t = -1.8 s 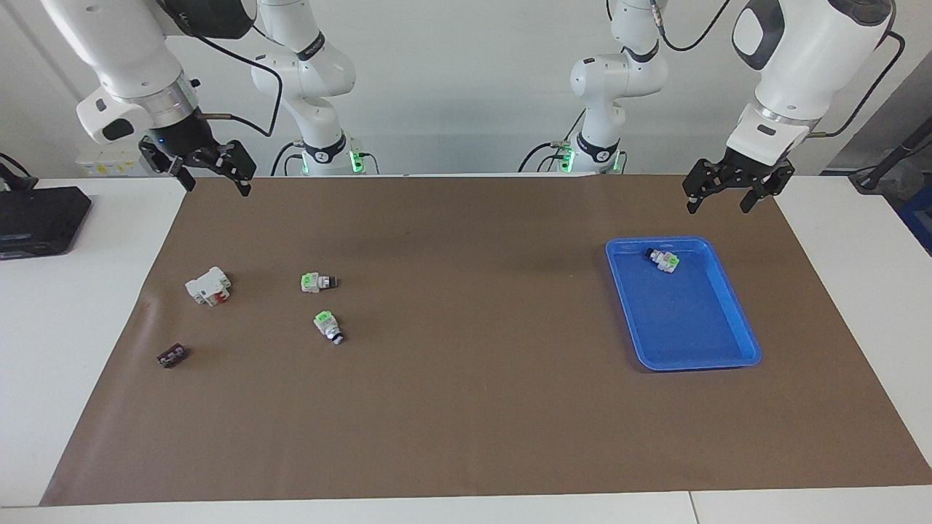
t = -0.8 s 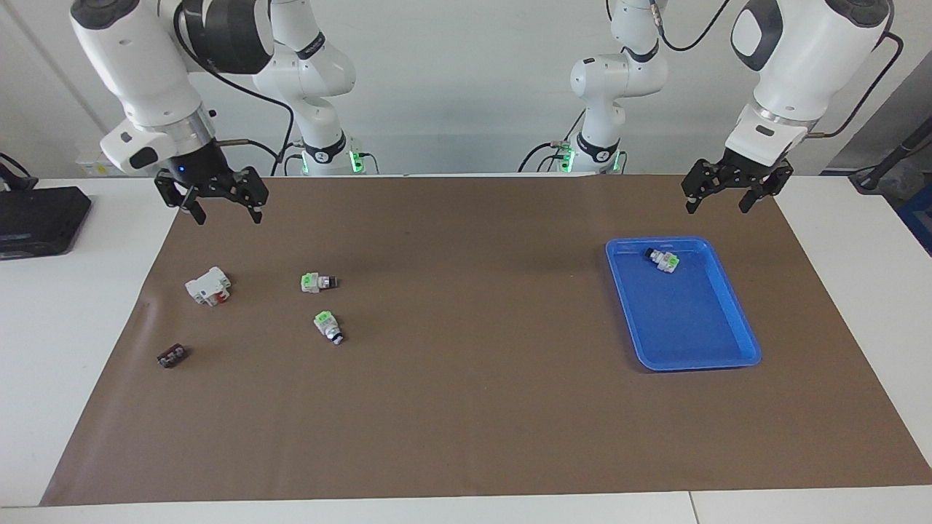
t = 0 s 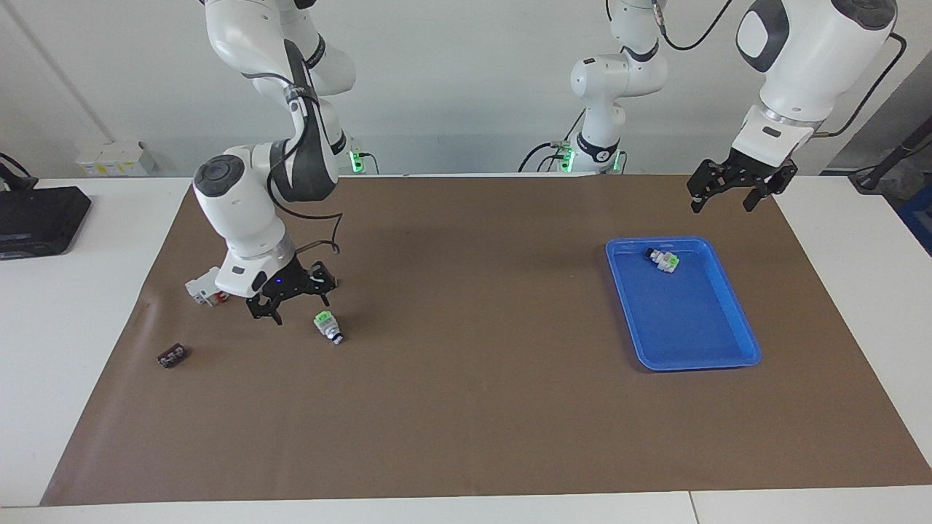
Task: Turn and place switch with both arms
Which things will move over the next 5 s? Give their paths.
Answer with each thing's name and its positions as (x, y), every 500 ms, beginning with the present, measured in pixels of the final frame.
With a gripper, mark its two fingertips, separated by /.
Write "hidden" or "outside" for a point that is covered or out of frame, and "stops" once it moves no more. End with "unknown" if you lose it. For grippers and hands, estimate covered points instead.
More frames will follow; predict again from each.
green and white switch: (329, 326) (329, 326) (329, 326) (332, 323) (361, 299) (447, 253) (511, 228) (532, 214) stops
robot's left gripper: (698, 209)/(746, 208) (708, 211)/(756, 208) (708, 213)/(755, 210) (705, 213)/(752, 211) (700, 214)/(744, 212) (675, 215)/(703, 216) (641, 217)/(656, 218) (601, 211)/(615, 216) (581, 223)/(588, 227) (569, 216)/(577, 222) (561, 208)/(569, 213)
robot's right gripper: (283, 323)/(326, 306) (299, 339)/(335, 315) (312, 338)/(344, 314) (323, 335)/(335, 322) (357, 312)/(366, 295) (444, 272)/(448, 255) (507, 248)/(511, 232) (528, 232)/(533, 217) stops

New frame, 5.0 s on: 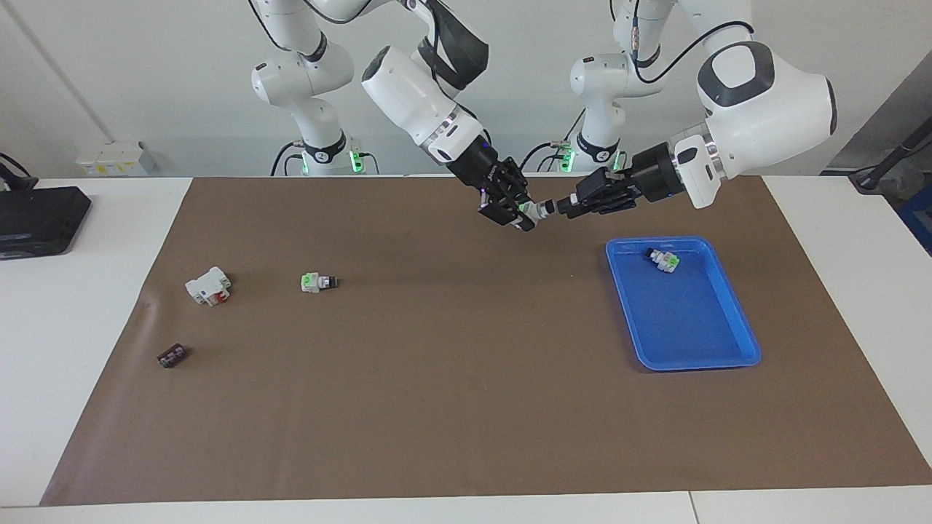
robot's left gripper: (561, 208)/(569, 213) (551, 201)/(559, 206) (551, 202)/(559, 207) (549, 204)/(553, 207) (548, 207)/(550, 208) (549, 206)/(552, 209) (551, 206)/(554, 210) (557, 202)/(559, 206) stops

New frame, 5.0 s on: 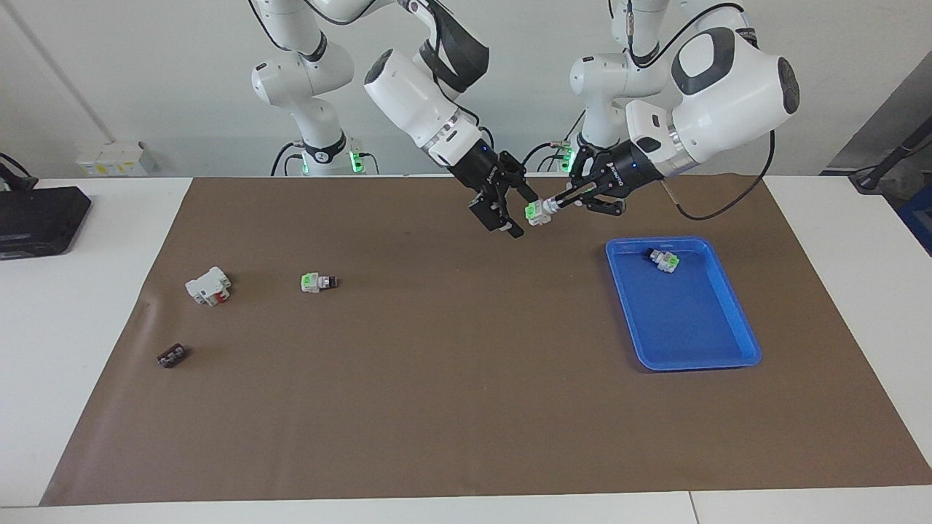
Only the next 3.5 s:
green and white switch: (542, 211) (595, 232) (658, 259) (696, 265) stops
robot's left gripper: (561, 199)/(563, 203) (607, 219)/(610, 222) (671, 248)/(675, 250) (708, 255)/(712, 257) (709, 249)/(736, 256) (689, 233)/(721, 238) (655, 202)/(692, 206) (687, 190)/(732, 192)
robot's right gripper: (521, 236)/(534, 203) (426, 288)/(458, 255) (347, 316)/(390, 285) (301, 311)/(351, 286) (251, 251)/(307, 244) (179, 194)/(235, 198) (189, 194)/(241, 199) (194, 190)/(248, 194)

